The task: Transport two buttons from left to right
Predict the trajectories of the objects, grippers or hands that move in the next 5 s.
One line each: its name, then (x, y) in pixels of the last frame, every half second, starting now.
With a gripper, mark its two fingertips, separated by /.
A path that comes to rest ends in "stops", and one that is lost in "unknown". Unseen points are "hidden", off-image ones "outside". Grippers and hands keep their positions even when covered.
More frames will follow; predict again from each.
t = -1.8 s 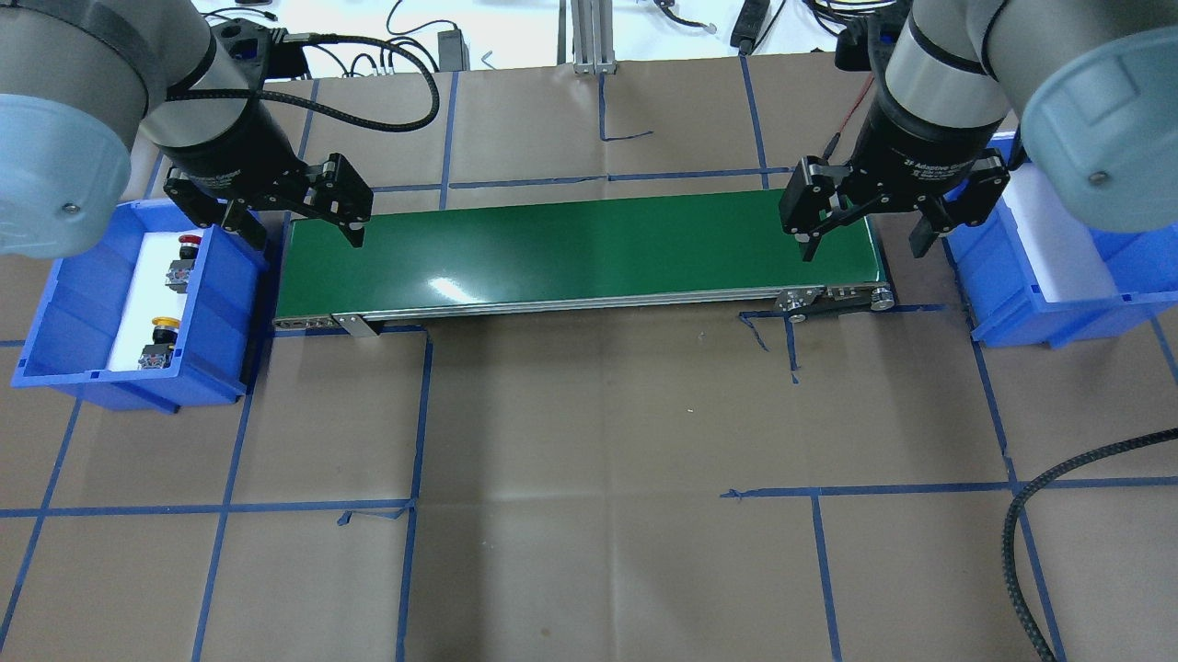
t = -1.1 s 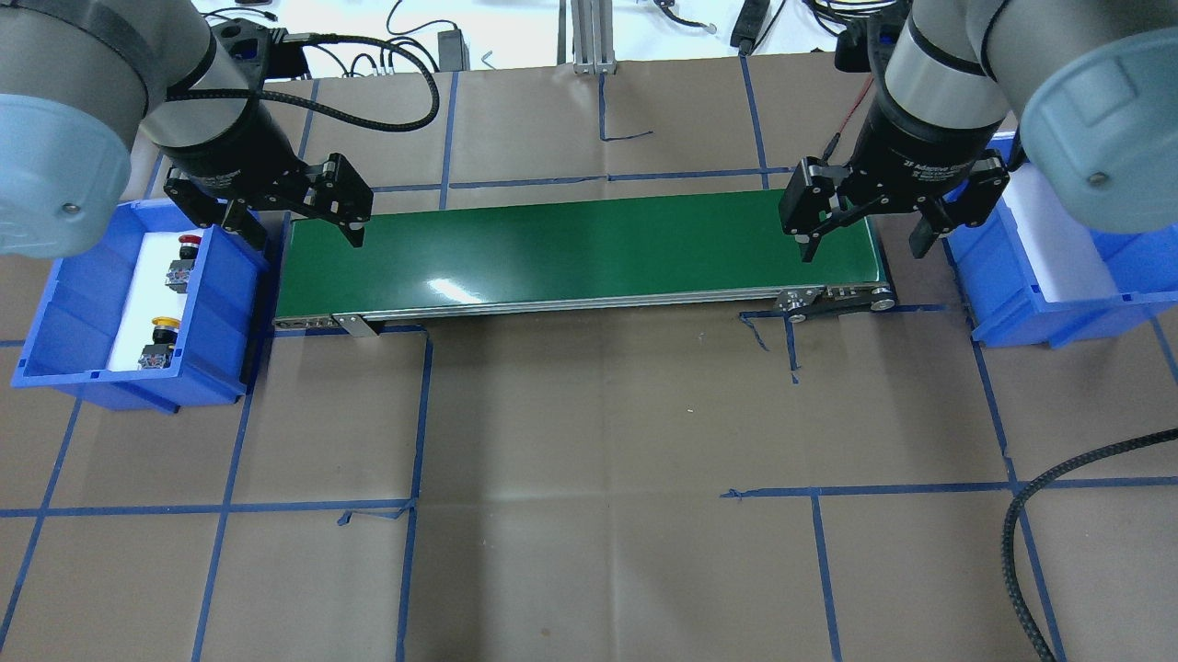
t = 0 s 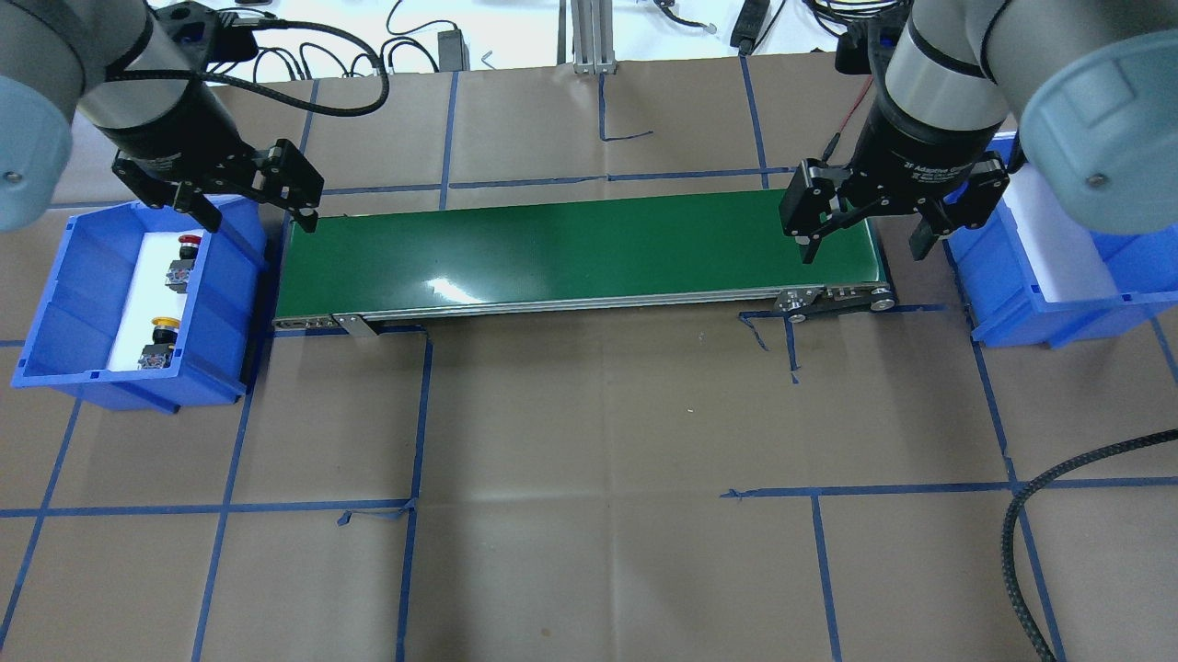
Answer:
yellow-capped push button: (160, 342) (160, 342) (160, 342) (160, 342) (160, 342) (160, 342) (160, 342) (160, 342) (139, 328) (91, 297) (83, 259)
robot's left gripper: (223, 228)/(312, 228) (51, 260)/(132, 256) outside/(78, 282) (47, 312)/(121, 305) (93, 320)/(160, 317) (124, 337)/(186, 336) (140, 354)/(201, 353) (148, 357)/(199, 357) (158, 354)/(186, 354) (116, 320)/(146, 319) (62, 263)/(95, 262)

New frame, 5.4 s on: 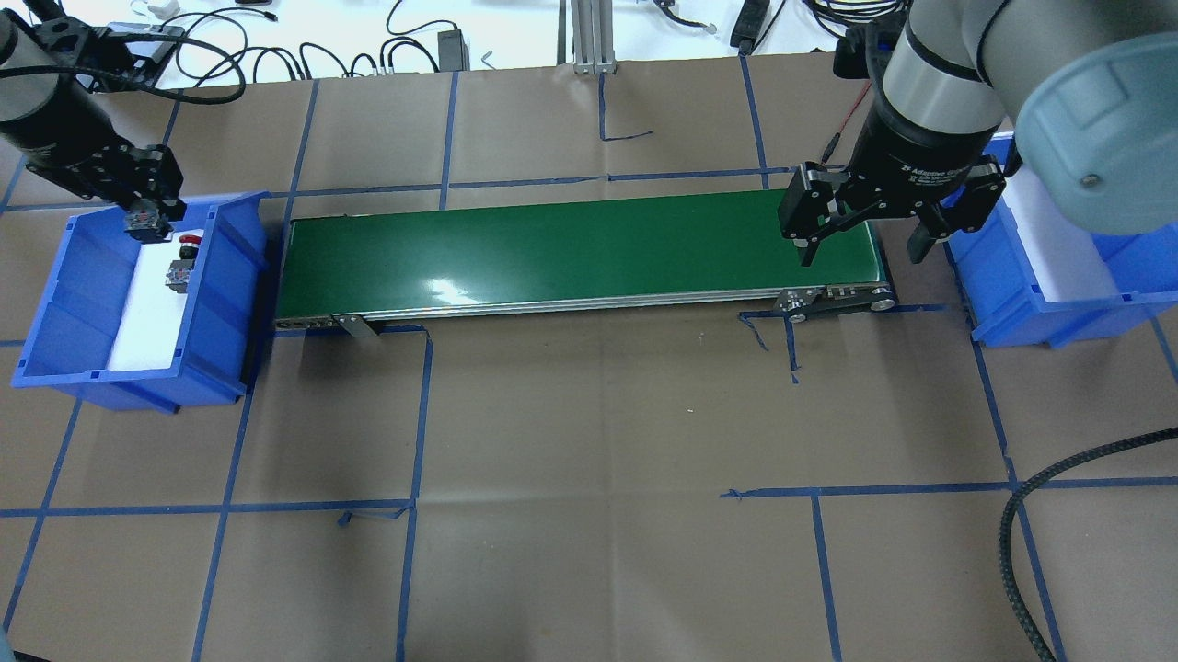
yellow-capped push button: (147, 213) (277, 212) (321, 240) (365, 268) (381, 270) (396, 267) (411, 266) (425, 264) (440, 263) (454, 262) (469, 261)
robot's left gripper: (152, 218)/(186, 218) (282, 219)/(315, 219) (351, 260)/(381, 260) (366, 279)/(395, 278) (332, 241)/(396, 241) (280, 183)/(356, 181) (241, 173)/(323, 171) (179, 181)/(259, 177) (94, 199)/(170, 195) (60, 212)/(132, 207) (83, 220)/(151, 217)

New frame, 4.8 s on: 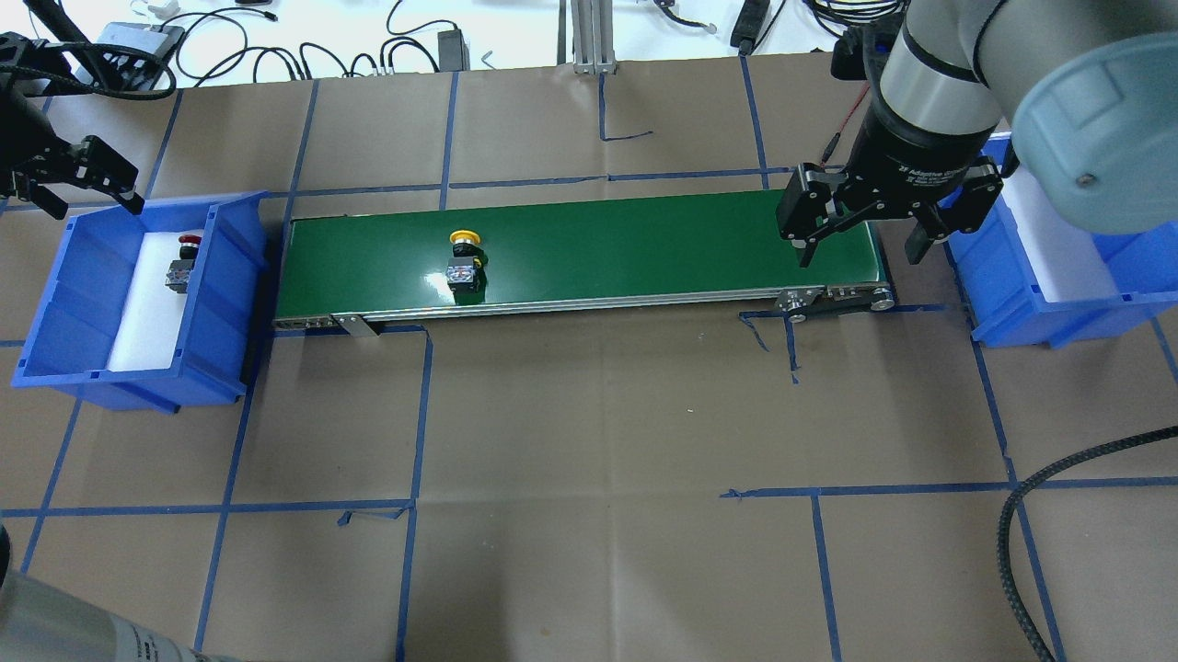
yellow-capped push button: (464, 261) (479, 260) (495, 258) (511, 257) (526, 256) (544, 254) (561, 254) (576, 253) (592, 252) (609, 251) (626, 250)
red-capped push button: (184, 263) (184, 263) (184, 263) (184, 263) (184, 263) (179, 255) (152, 238) (123, 224) (175, 215) (274, 216) (329, 228)
robot's left gripper: (74, 217)/(143, 213) (101, 236)/(166, 234) (131, 264)/(192, 262) (152, 277)/(210, 275) (165, 279)/(220, 277) (183, 277)/(209, 276) (159, 249)/(185, 247) (112, 239)/(141, 237) (165, 226)/(195, 224) (296, 225)/(327, 222) (333, 241)/(362, 240)
robot's right gripper: (806, 259)/(905, 256) (806, 259)/(905, 257) (806, 259)/(905, 257) (806, 259)/(905, 257) (807, 259)/(907, 257) (806, 257)/(905, 255) (805, 257)/(904, 255) (800, 244)/(898, 242) (782, 216)/(871, 214) (759, 212)/(842, 213) (748, 222)/(825, 224)

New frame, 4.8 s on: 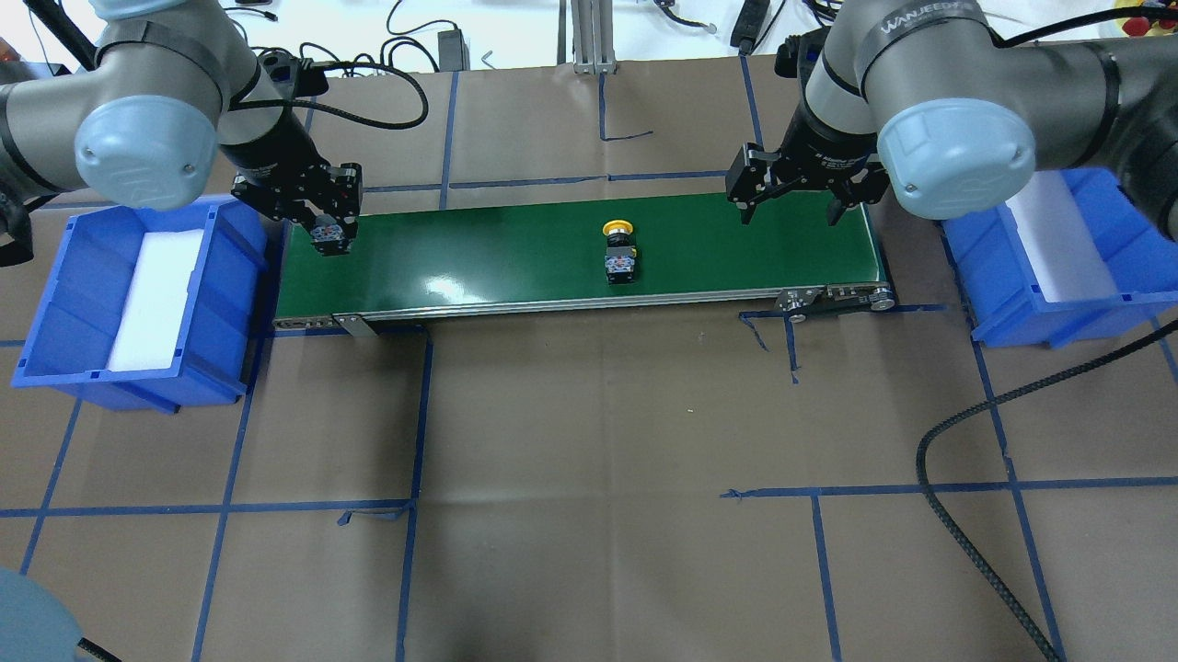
yellow-capped push button: (620, 250) (637, 249) (655, 248) (671, 246) (688, 246) (704, 245) (721, 245) (739, 243) (757, 243) (767, 243) (818, 210)
red-capped push button: (328, 226) (332, 232) (341, 245) (339, 248) (358, 248) (376, 246) (393, 246) (411, 244) (426, 243) (442, 243) (458, 241)
robot's left gripper: (327, 238)/(358, 237) (333, 243)/(361, 244) (343, 257)/(370, 259) (336, 260)/(366, 262) (310, 243)/(373, 247) (275, 211)/(348, 214) (269, 197)/(356, 198) (275, 205)/(365, 207) (275, 200)/(364, 203) stops
robot's right gripper: (749, 217)/(827, 220) (752, 221)/(827, 224) (758, 224)/(833, 229) (758, 229)/(834, 233) (756, 227)/(831, 231) (743, 217)/(815, 223) (735, 209)/(804, 216) (732, 220)/(800, 227) (730, 236)/(796, 243) (741, 251)/(789, 255) (787, 231)/(817, 230)

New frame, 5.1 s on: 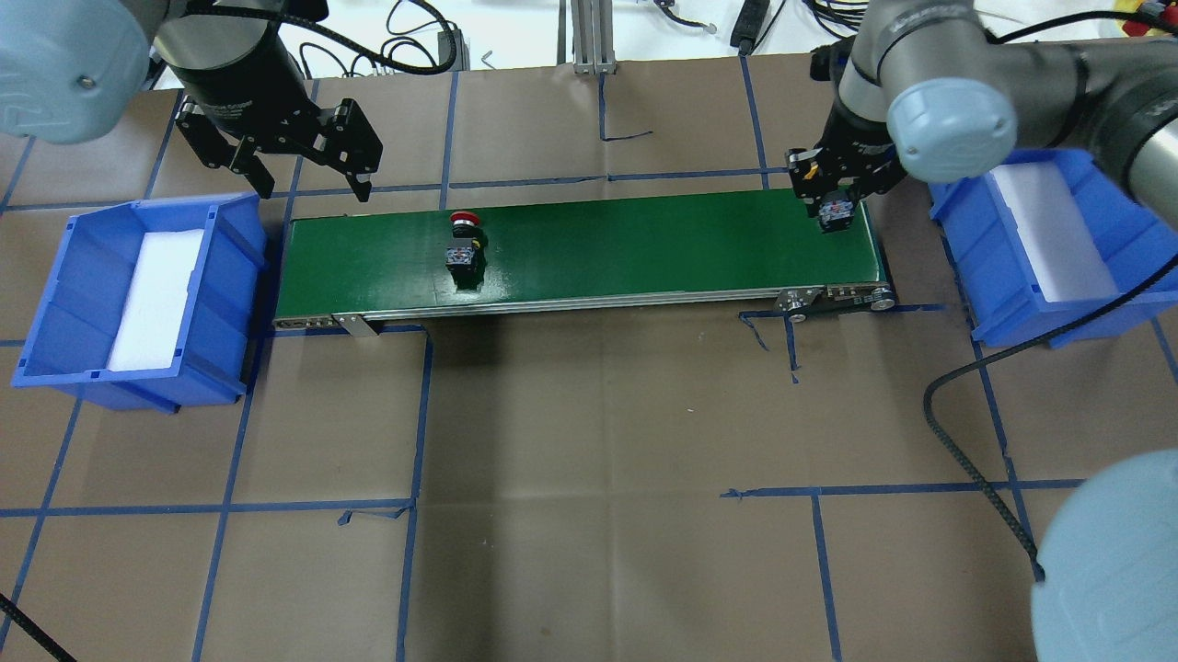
yellow-capped push button: (834, 200) (982, 174) (1077, 183) (1095, 202) (1085, 228) (1076, 253) (1066, 273) (1055, 274) stops
red-capped push button: (462, 241) (477, 240) (492, 239) (507, 239) (521, 238) (536, 238) (550, 237) (564, 235) (580, 234) (596, 233) (613, 232)
robot's right gripper: (816, 212)/(847, 211) (986, 171)/(1022, 171) (1052, 188)/(1087, 188) (1072, 207)/(1105, 205) (1046, 245)/(1077, 243) (1047, 275)/(1076, 274) (1046, 282)/(1075, 281) (1037, 276)/(1085, 275) (1062, 236)/(1117, 233) (1082, 203)/(1163, 198) (1007, 174)/(1091, 171)

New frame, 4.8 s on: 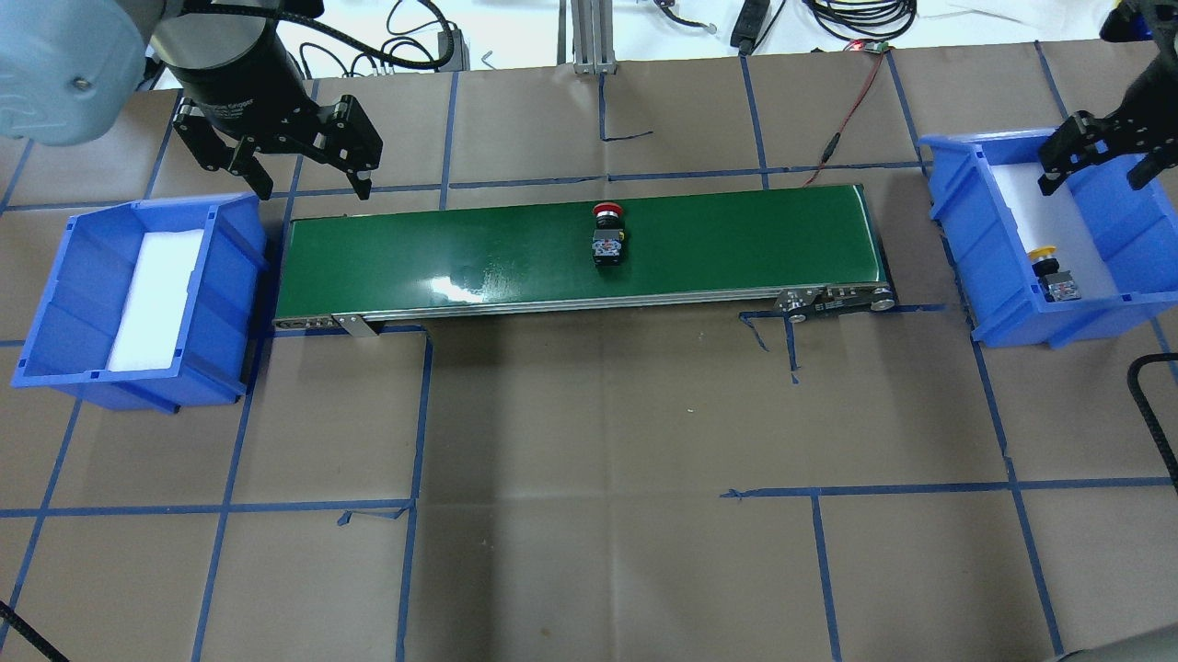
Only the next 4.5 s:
red-capped push button: (607, 232) (624, 232) (642, 230) (658, 228) (674, 228) (690, 227) (707, 226) (725, 225) (741, 224) (758, 223)
robot's right gripper: (1047, 186)/(1129, 181) (910, 158)/(995, 161) (824, 169)/(908, 177) (790, 179)/(869, 190) (774, 182)/(848, 192) (745, 171)/(815, 184) (730, 182)/(798, 194) (728, 201)/(794, 212) (726, 214)/(791, 225) (741, 227)/(807, 235)

